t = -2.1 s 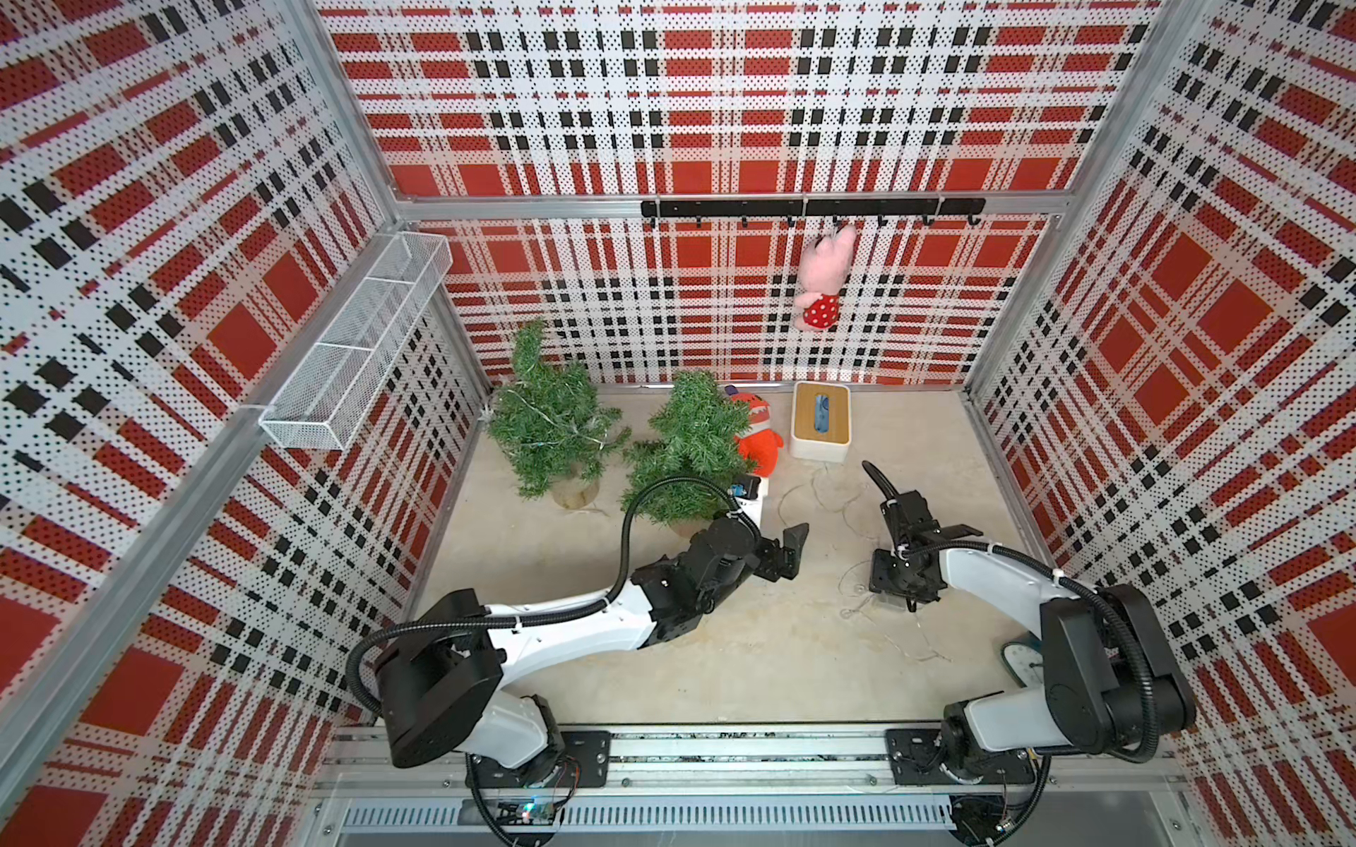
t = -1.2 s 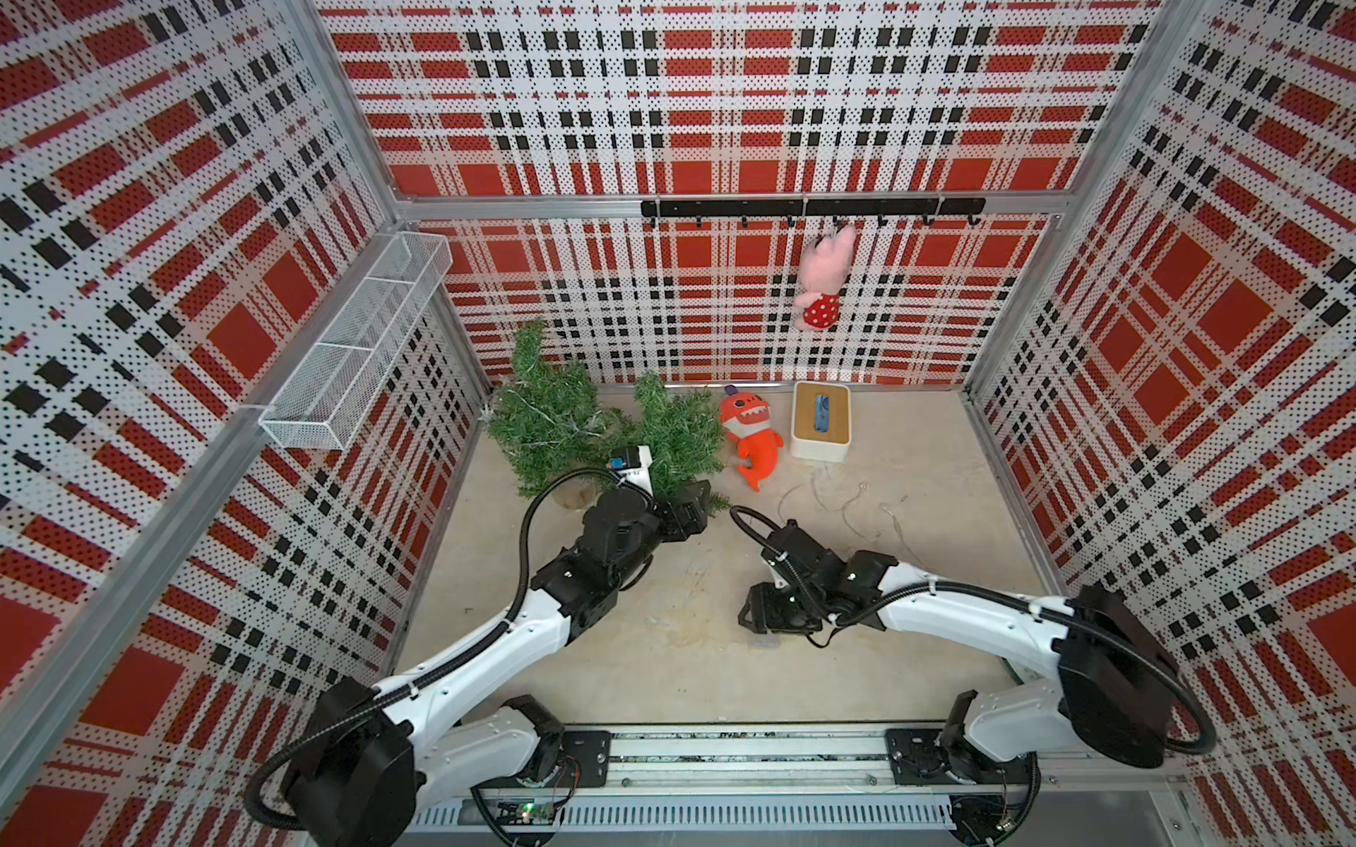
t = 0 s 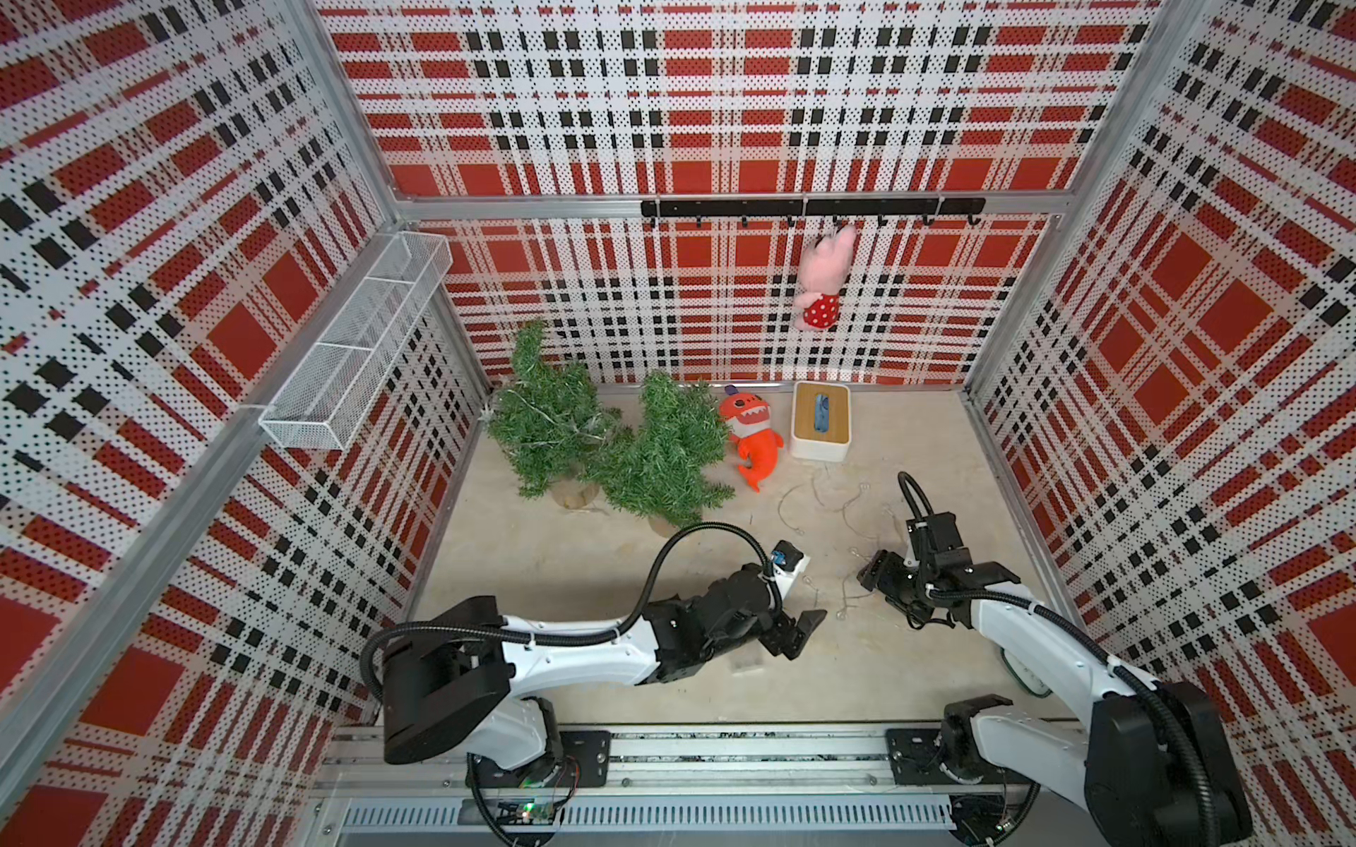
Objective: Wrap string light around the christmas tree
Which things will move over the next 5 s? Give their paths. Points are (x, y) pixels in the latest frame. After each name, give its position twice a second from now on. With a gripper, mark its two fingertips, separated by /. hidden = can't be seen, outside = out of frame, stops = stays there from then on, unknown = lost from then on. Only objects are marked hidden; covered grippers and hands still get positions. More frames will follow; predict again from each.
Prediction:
thin wire string light: (835, 542) (835, 542) (835, 542) (835, 542) (830, 547) (819, 551) (813, 543) (806, 536) (798, 530) (778, 505) (755, 469)
clear battery box of the string light: (744, 646) (744, 646) (744, 646) (744, 646) (752, 648) (763, 643) (758, 620) (750, 611) (739, 626) (703, 617) (656, 597)
robot's left gripper: (785, 579)/(824, 616) (762, 550)/(801, 583) (804, 542)/(833, 580) (840, 550)/(848, 561) (819, 521)/(820, 523) (808, 504)/(809, 505) (798, 501)/(799, 502) (796, 472)/(797, 473) (783, 465)/(784, 466) (697, 483)/(698, 484) (623, 481)/(625, 482)
robot's right gripper: (860, 577)/(891, 599) (862, 572)/(863, 573) (840, 535)/(841, 536) (836, 534)/(837, 535) (819, 516)/(841, 525) (849, 550)/(882, 568) (829, 606)/(860, 633) (811, 579)/(829, 614) (818, 559)/(824, 584) (828, 465)/(829, 466) (812, 338)/(813, 338)

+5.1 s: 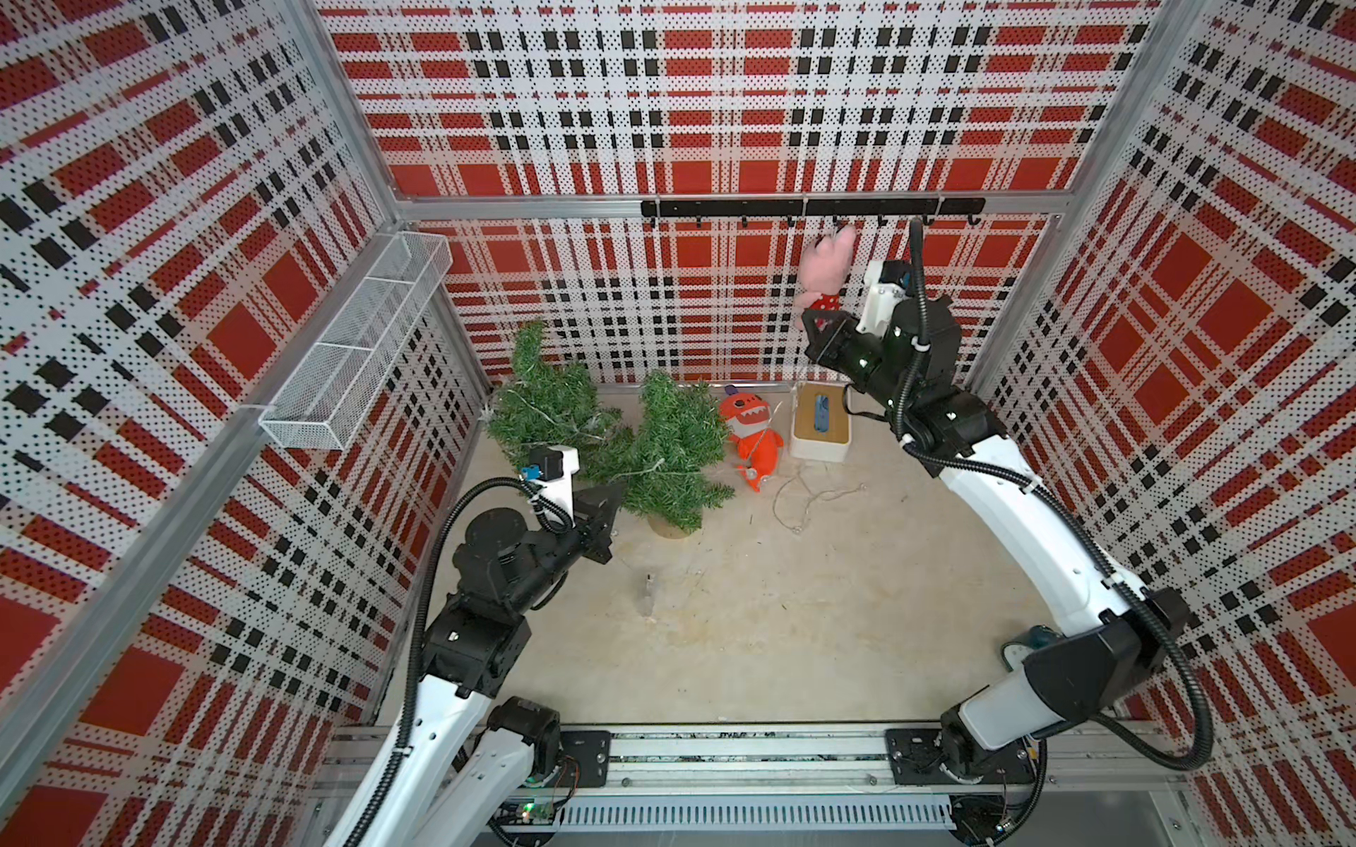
small green christmas tree: (667, 453) (672, 455) (674, 455) (685, 460) (697, 465) (713, 469) (742, 482) (761, 496) (778, 510) (765, 515) (760, 519)
thin wire string light: (750, 462) (746, 440) (742, 440) (752, 439) (763, 439) (788, 427) (830, 412) (849, 419) (862, 432) (811, 449) (794, 455)
clear battery box of the string light: (646, 593) (646, 593) (646, 593) (646, 593) (646, 593) (646, 593) (646, 593) (668, 590) (695, 587) stops
robot's left gripper: (622, 485)/(624, 486) (630, 470)/(651, 477) (623, 413)/(673, 426) (642, 390)/(685, 399) (682, 388)/(692, 391) (720, 395)/(730, 400) (763, 413)/(772, 421) (789, 430)/(796, 439) (808, 444)/(814, 454) (785, 428)/(808, 459) (750, 399)/(790, 443)
robot's right gripper: (807, 313)/(808, 314) (813, 208)/(815, 209) (781, 225)/(782, 225) (781, 222)/(782, 222) (809, 209)/(810, 210) (896, 176)/(898, 176) (976, 154)/(978, 154) (1021, 156)/(1023, 156) (969, 200)/(970, 200) (851, 256)/(852, 256) (802, 259)/(803, 259)

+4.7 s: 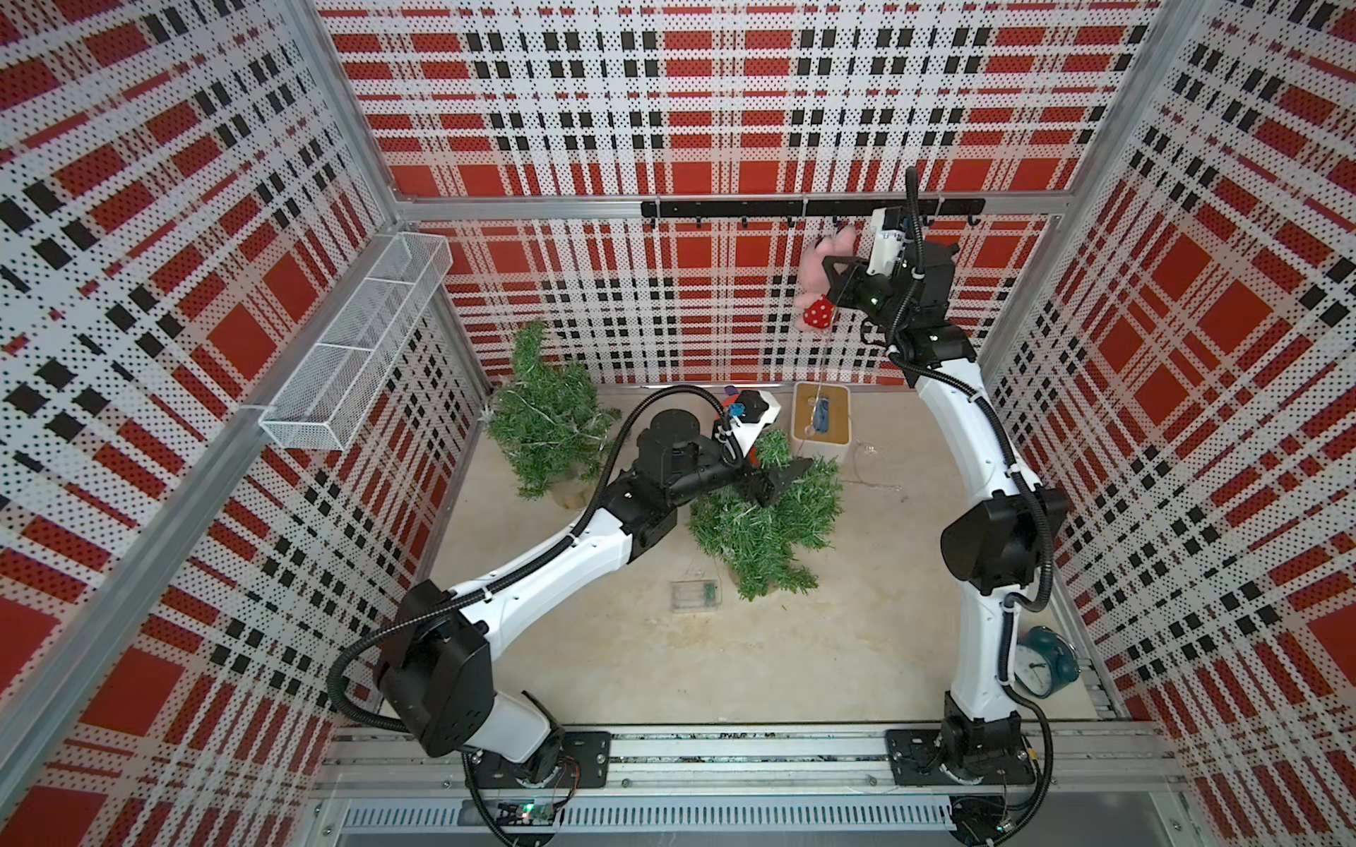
thin wire string light: (803, 451) (788, 457) (786, 457) (783, 455) (774, 453) (771, 453) (768, 453) (748, 449) (721, 446) (702, 448) (696, 455)
robot's left gripper: (775, 418)/(808, 461) (753, 397)/(793, 443) (756, 374)/(798, 426) (678, 330)/(726, 352) (728, 384)/(765, 406) (763, 384)/(791, 401) (765, 375)/(792, 393) (744, 371)/(745, 371) (701, 306)/(703, 307) (664, 320)/(666, 320) (644, 317)/(646, 318)
robot's right gripper: (824, 260)/(825, 260) (794, 260)/(795, 260) (792, 266)/(793, 266) (771, 262)/(772, 262) (739, 269)/(740, 269) (743, 255)/(744, 254) (742, 252)/(743, 251) (793, 255)/(794, 255) (774, 294)/(775, 294) (739, 328)/(756, 327) (776, 343)/(798, 340)

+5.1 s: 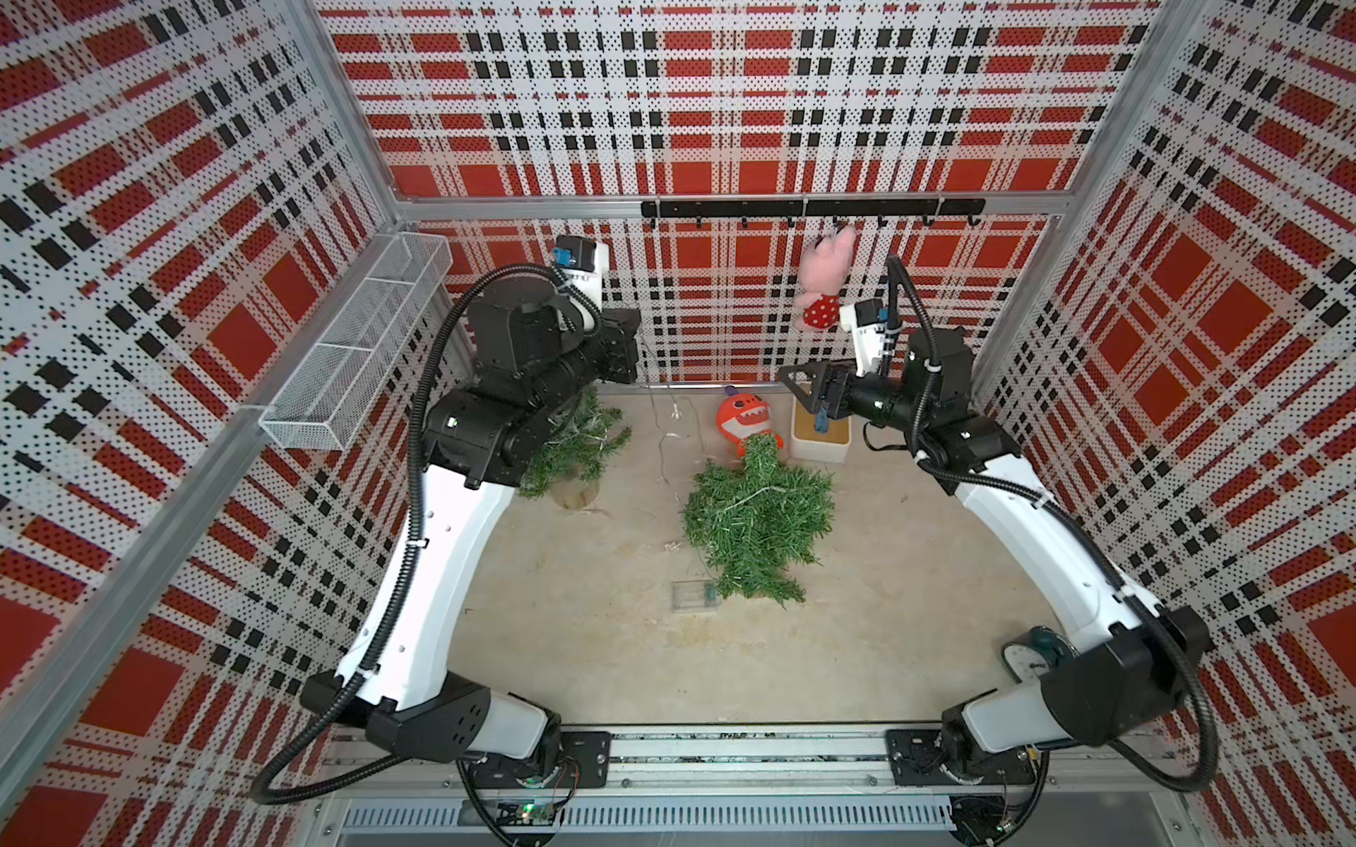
thin wire string light: (695, 457) (690, 461) (688, 466) (686, 470) (683, 474) (672, 493) (668, 531) (749, 529) (790, 510) (805, 506) (802, 499)
robot's left gripper: (637, 316)/(639, 316) (635, 323)/(637, 323) (630, 326)/(632, 326) (627, 325)/(630, 325) (619, 325)/(621, 325) (611, 318)/(612, 318) (614, 336)/(616, 336) (725, 473)/(727, 474) (746, 480)/(771, 497) (716, 455)/(757, 480) (753, 444)/(783, 460)
robot's right gripper: (779, 372)/(803, 368) (702, 459)/(726, 442) (621, 506)/(661, 494) (621, 457)/(659, 460) (618, 471)/(620, 471) (555, 496)/(556, 495) (607, 523)/(608, 522) (768, 461)/(770, 461) (843, 402)/(845, 402) (859, 433)/(861, 433) (862, 442)/(864, 441)

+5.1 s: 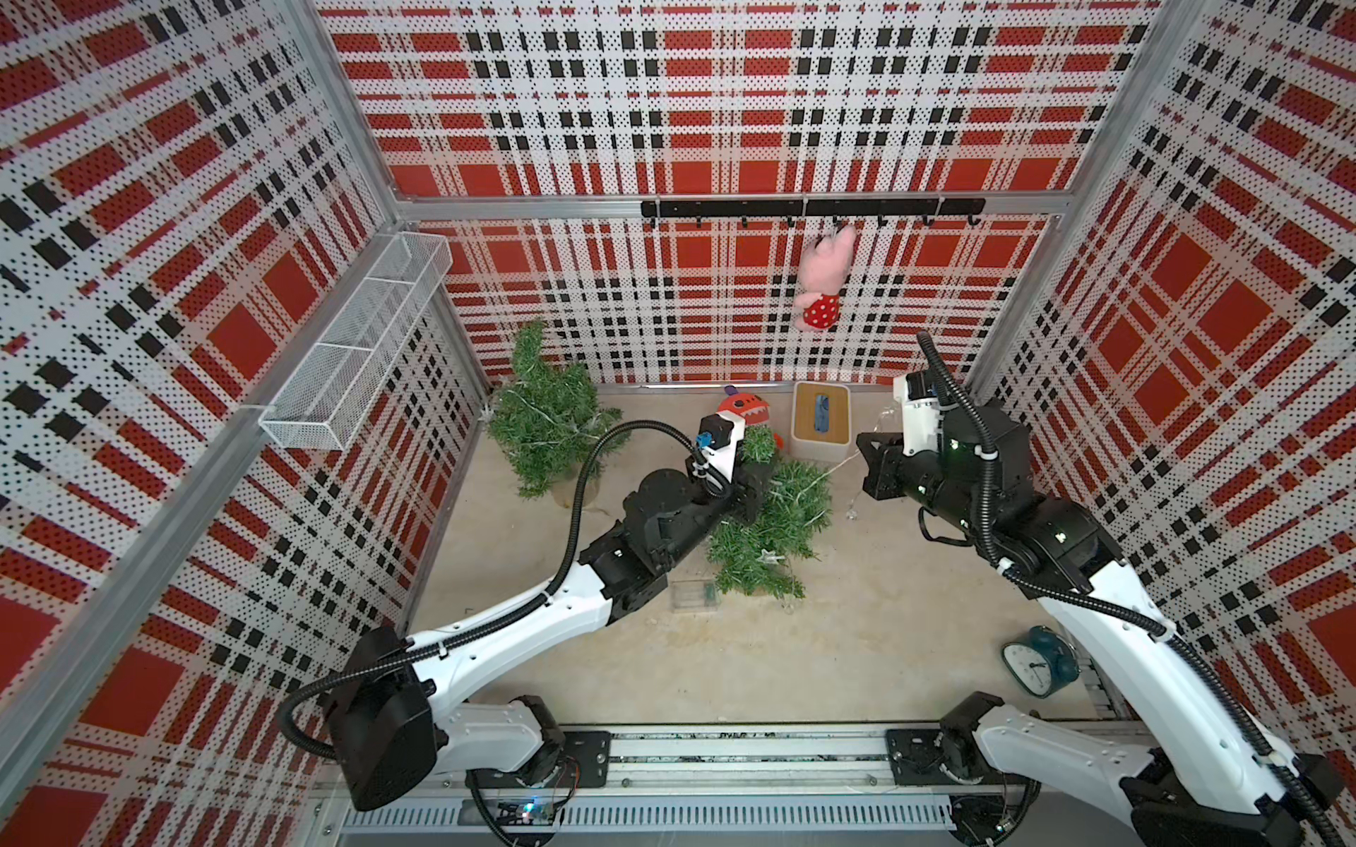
small green christmas tree: (763, 517) (757, 491) (752, 475) (744, 476) stops
thin wire string light: (801, 498) (794, 475) (786, 459) (777, 457) (769, 455) stops
robot's left gripper: (756, 442)/(777, 453) (763, 411)/(770, 415) (753, 395)/(777, 412) (721, 396)/(761, 418) (699, 367)/(749, 386) (696, 375)/(746, 391) (749, 527)/(789, 544) (754, 524)/(789, 535) (760, 508)/(787, 512) (827, 523)/(828, 524) (901, 528)/(902, 529)
robot's right gripper: (860, 439)/(862, 438) (869, 404)/(871, 404) (856, 397)/(857, 397) (846, 394)/(848, 393) (835, 389)/(836, 389) (829, 386)/(831, 386) (826, 384)/(827, 384) (821, 392)/(823, 392) (822, 394)/(823, 393) (823, 393)/(825, 393) (844, 414)/(862, 416)

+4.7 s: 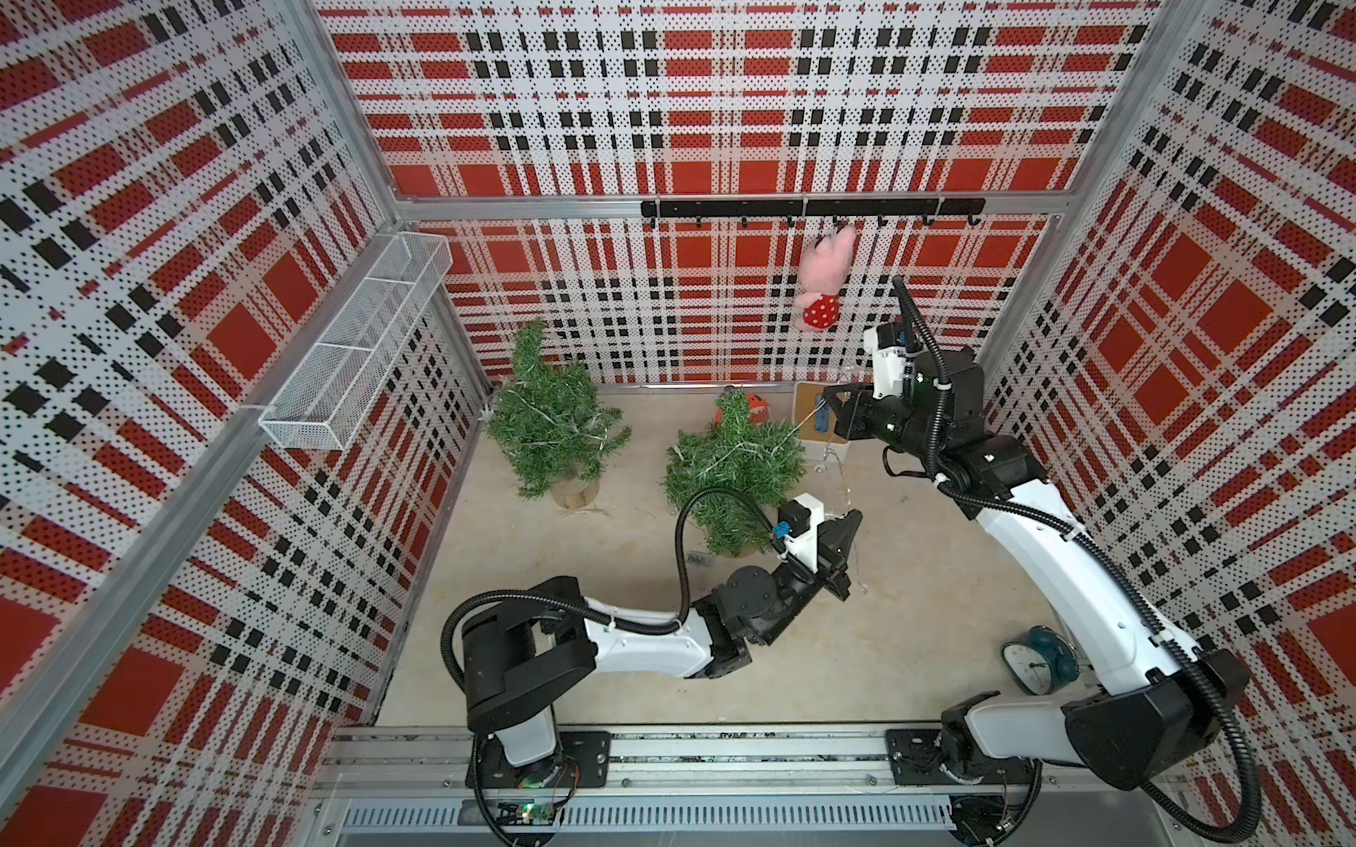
thin wire string light: (765, 457) (770, 469) (775, 471) (778, 467) (780, 466) (783, 463) (787, 451) (764, 443) (740, 446) (734, 448) (729, 449)
robot's left gripper: (859, 516)/(861, 517) (892, 502)/(893, 503) (890, 487)/(891, 487) (893, 436)/(894, 436) (905, 442)/(907, 442) (896, 441)/(912, 443) (854, 461)/(901, 478) (717, 444)/(755, 459) (657, 391)/(695, 395) (717, 373)/(749, 388) (734, 374)/(750, 382)
robot's right gripper: (827, 392)/(828, 392) (838, 425)/(868, 430) (889, 429)/(918, 444) (886, 509)/(914, 521) (856, 474)/(886, 476) (871, 446)/(875, 446) (881, 376)/(883, 376) (806, 329)/(807, 329) (756, 342)/(758, 342) (732, 335)/(733, 335) (713, 339)/(714, 339)

